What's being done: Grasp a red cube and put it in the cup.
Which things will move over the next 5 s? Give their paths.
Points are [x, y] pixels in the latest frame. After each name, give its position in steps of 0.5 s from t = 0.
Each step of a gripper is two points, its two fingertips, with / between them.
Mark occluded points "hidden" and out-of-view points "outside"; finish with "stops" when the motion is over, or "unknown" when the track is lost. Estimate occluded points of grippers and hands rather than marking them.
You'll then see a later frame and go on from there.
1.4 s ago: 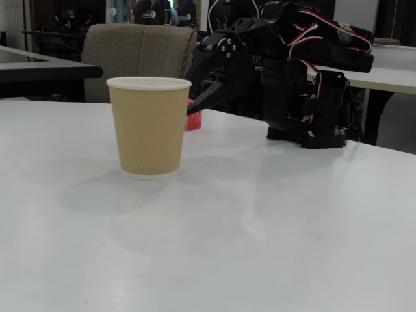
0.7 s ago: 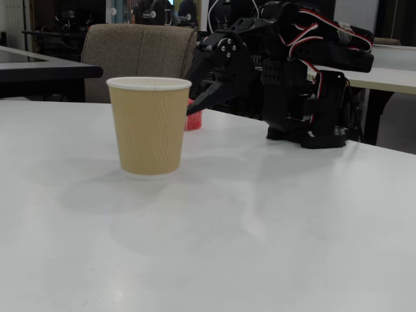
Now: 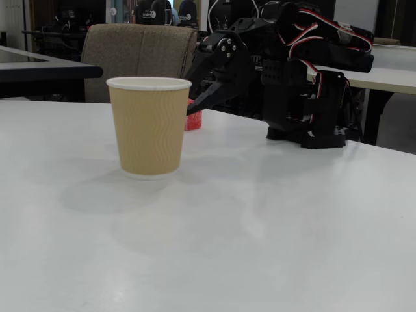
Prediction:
gripper: [184, 129]/[184, 129] [184, 129]/[184, 129] [160, 105]/[160, 105] [153, 99]/[153, 99] [165, 112]/[165, 112] [160, 101]/[160, 101] [165, 97]/[165, 97] [166, 98]/[161, 105] [156, 89]/[148, 96] [165, 102]/[157, 109] [173, 106]/[165, 112]

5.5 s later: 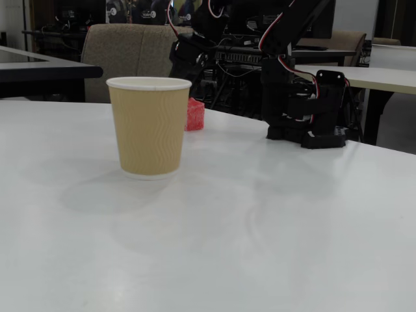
red cube: [189, 114] [190, 115] [190, 115] [192, 115] [194, 115] [188, 112] [164, 98] [137, 83] [112, 57] [108, 38] [121, 33]
gripper: [172, 104]/[163, 111] [173, 106]/[165, 112] [187, 112]/[180, 119] [197, 116]/[192, 123] [200, 117]/[197, 123] [198, 114]/[196, 117] [173, 108]/[173, 112] [142, 89]/[140, 92] [113, 67]/[112, 68] [105, 51]/[105, 50] [126, 47]/[129, 45]

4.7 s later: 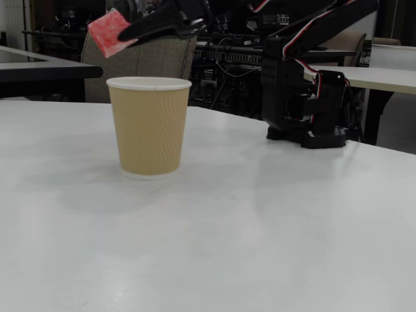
red cube: [112, 34] [127, 32] [141, 31] [156, 29] [156, 26] hidden hidden hidden hidden hidden hidden
gripper: [111, 48]/[112, 47] [135, 43]/[139, 41] [150, 46]/[156, 43] [153, 48]/[161, 46] [154, 45]/[162, 43] [151, 46]/[166, 41] [142, 39]/[145, 21] [152, 78]/[152, 78] [175, 117]/[175, 117] [185, 129]/[185, 129] [189, 133]/[189, 132]

